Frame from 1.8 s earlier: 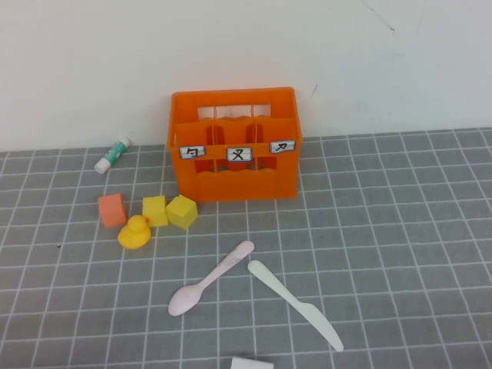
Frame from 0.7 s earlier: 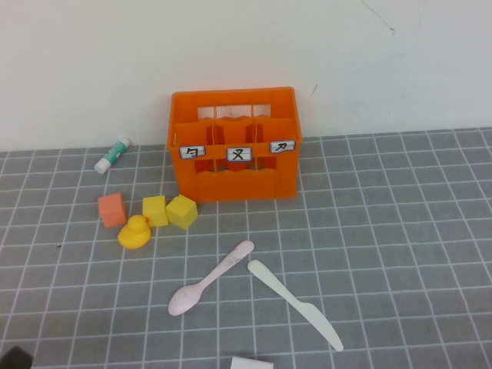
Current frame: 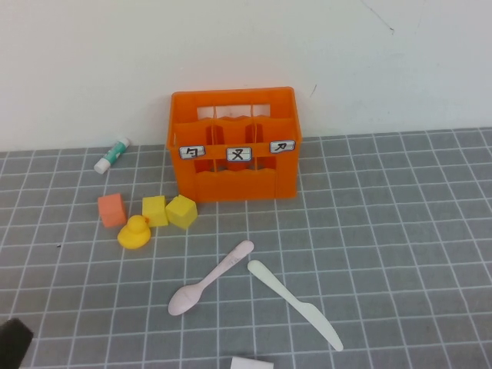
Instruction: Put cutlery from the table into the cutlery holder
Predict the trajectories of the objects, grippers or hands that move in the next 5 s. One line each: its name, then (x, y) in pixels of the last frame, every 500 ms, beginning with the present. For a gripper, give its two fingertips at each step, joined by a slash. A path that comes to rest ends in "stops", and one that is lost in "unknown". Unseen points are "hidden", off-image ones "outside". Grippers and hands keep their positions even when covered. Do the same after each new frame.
pink plastic spoon: (209, 280) (209, 280) (209, 280) (209, 280) (209, 280) (209, 280) (207, 275) (211, 256) (207, 189) (147, 118) (164, 86)
robot's left gripper: (11, 328)/(11, 328) (12, 278)/(16, 280) (122, 262)/(138, 279) (189, 245)/(207, 262) (206, 252)/(219, 270) (219, 256)/(232, 274) (222, 259)/(228, 266) (220, 254)/(227, 260) (221, 164)/(231, 170) (136, 90)/(149, 91) (152, 63)/(165, 63)

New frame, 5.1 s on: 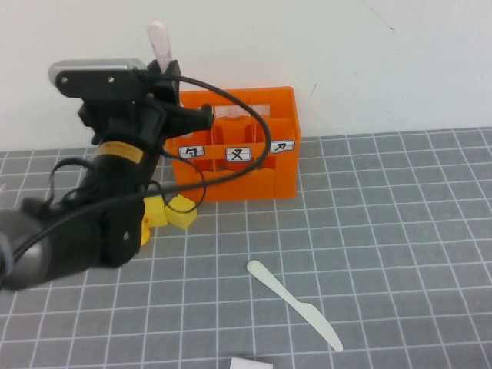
pink plastic spoon: (172, 81) (170, 92) (187, 138) (188, 143) stops
robot's left gripper: (161, 65)/(173, 65) (164, 80)/(174, 79) (175, 103)/(191, 104) (165, 95)/(175, 96) (174, 181)/(175, 182) (55, 258)/(55, 258) outside outside outside outside outside

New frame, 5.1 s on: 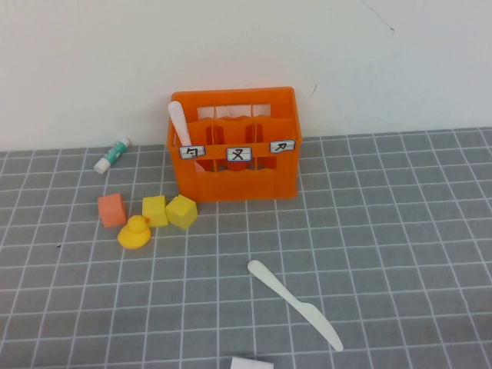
white plastic knife: (297, 304) (297, 304) (297, 304) (297, 304) (297, 304) (297, 304) (297, 304) (299, 301) (280, 279) (259, 197) (277, 63)
robot's right gripper: outside outside outside outside (363, 255)/(363, 255) (284, 270)/(298, 250) (262, 294)/(278, 275) (267, 287)/(275, 278) (249, 260)/(257, 251) (238, 172)/(251, 166) (277, 23)/(293, 18)

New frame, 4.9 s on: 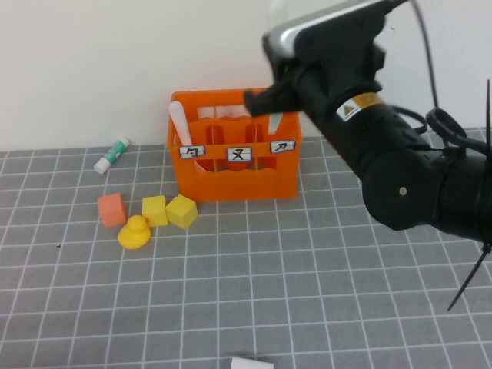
white plastic knife: (276, 66) (281, 49) (289, 94) (287, 127) (283, 138) stops
robot's right gripper: (271, 39)/(287, 33) (273, 23)/(288, 18) (277, 67)/(290, 62) (285, 59)/(308, 51) (357, 50)/(358, 49) (411, 163)/(412, 163) outside outside outside outside outside

